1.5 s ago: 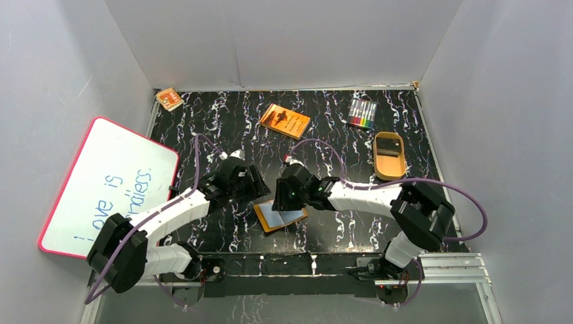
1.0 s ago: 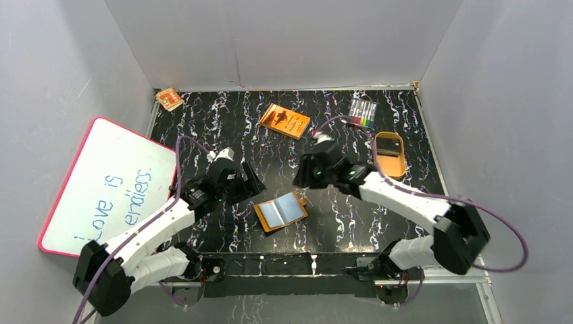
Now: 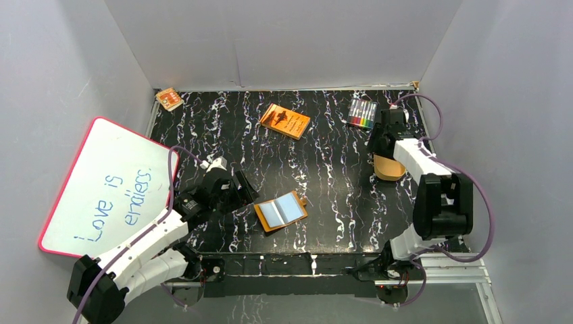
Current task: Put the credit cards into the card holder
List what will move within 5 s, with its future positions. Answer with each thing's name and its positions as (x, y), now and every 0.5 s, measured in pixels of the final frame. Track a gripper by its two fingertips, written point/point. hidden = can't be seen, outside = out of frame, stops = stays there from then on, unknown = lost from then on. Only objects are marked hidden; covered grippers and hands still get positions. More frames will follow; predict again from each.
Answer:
tan oval tray: (389, 156) (380, 156) (371, 157) (351, 165) (340, 170) stops
robot's right gripper: (371, 151)/(386, 155) (370, 156)/(379, 158) (360, 163)/(362, 163) (337, 174)/(337, 174) (322, 181)/(332, 179) (325, 167)/(338, 174) (335, 155)/(343, 170) (335, 157)/(342, 171) (336, 161)/(339, 167) stops

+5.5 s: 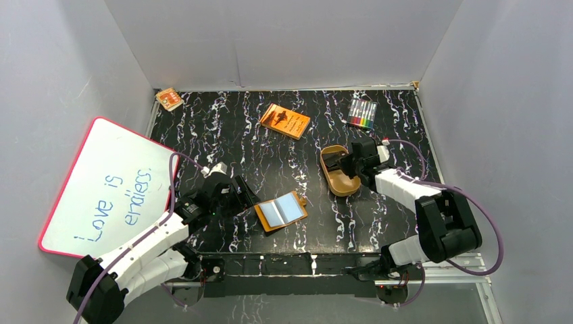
black credit card: (336, 159) (338, 154) (309, 183) (292, 200) (291, 205) stops
robot's left gripper: (243, 209)/(259, 200) (241, 208)/(258, 199) (239, 211)/(255, 202) (250, 219)/(264, 211) (261, 211)/(264, 209) (265, 205)/(267, 204) stops
robot's right gripper: (338, 162)/(338, 162) (337, 145)/(337, 145) (309, 164)/(309, 164) (295, 199)/(295, 199) (297, 204)/(297, 204) stops

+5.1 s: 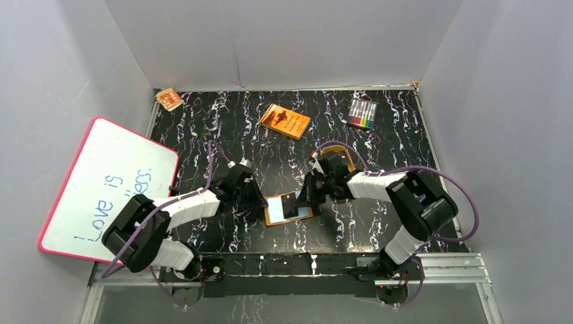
black credit card: (289, 206) (286, 207) (283, 209) stops
robot's left gripper: (265, 204)/(267, 204) (265, 204)/(267, 204) (265, 204)/(267, 204) (264, 204)/(266, 204) (261, 205)/(264, 204) (261, 206)/(263, 205) (261, 207)/(263, 206) (259, 205)/(262, 204) (247, 199)/(263, 193) (250, 204)/(267, 198) (249, 206)/(266, 199)
robot's right gripper: (296, 205)/(296, 205) (293, 207)/(293, 207) (288, 207)/(288, 207) (285, 208)/(286, 208) (283, 207)/(286, 208) (279, 209)/(283, 209) (276, 210)/(280, 210) (277, 206)/(290, 206) (298, 165)/(318, 167) (318, 174)/(331, 179) (337, 161)/(346, 174)

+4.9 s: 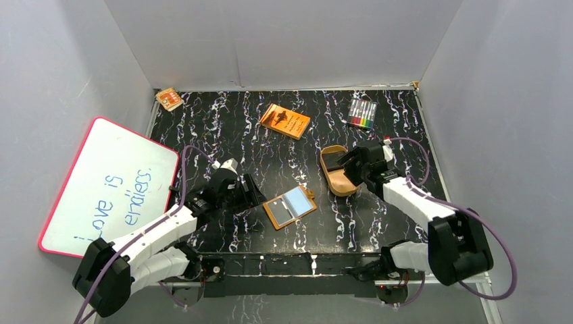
black credit card: (336, 161) (336, 161) (336, 161) (336, 161) (336, 161) (336, 160) (336, 159) (335, 158) (338, 153) (328, 150) (314, 157)
robot's left gripper: (250, 205)/(266, 199) (249, 208)/(265, 201) (249, 208)/(265, 202) (248, 210)/(264, 203) (248, 210)/(264, 203) (248, 210)/(264, 203) (248, 210)/(264, 203) (248, 210)/(264, 203) (247, 210)/(263, 203) (241, 189)/(258, 182) (260, 163)/(272, 165)
robot's right gripper: (337, 160)/(346, 172) (337, 156)/(344, 169) (337, 161)/(342, 171) (336, 162)/(339, 167) (337, 163)/(339, 166) (338, 164)/(340, 166) (339, 164)/(339, 164) (339, 156)/(339, 156) (342, 156)/(342, 156) (336, 144)/(336, 144) (317, 166)/(317, 166)

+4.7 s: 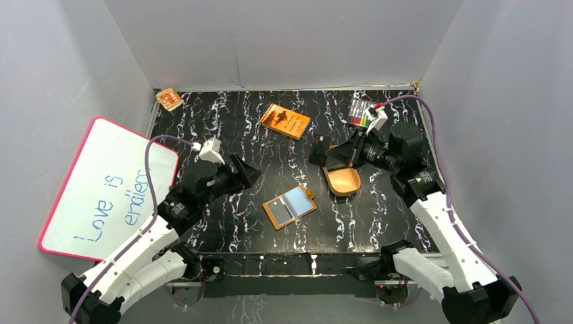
black credit card: (320, 149) (311, 161) (305, 171) (310, 176) (316, 194) (319, 206) (320, 210) stops
robot's left gripper: (244, 176)/(261, 171) (272, 164)/(280, 169) (289, 172)/(291, 176) (262, 191)/(277, 188) (259, 215)/(274, 210) (273, 207)/(278, 206) (277, 197)/(279, 197) (271, 197)/(273, 197) (261, 188)/(278, 186) (280, 195)/(297, 194) (287, 195)/(304, 195)
robot's right gripper: (326, 151)/(326, 151) (316, 167)/(316, 167) (310, 170)/(310, 170) (316, 177)/(316, 177) (322, 193)/(322, 193) (325, 205)/(325, 205) (326, 210)/(326, 210) stops

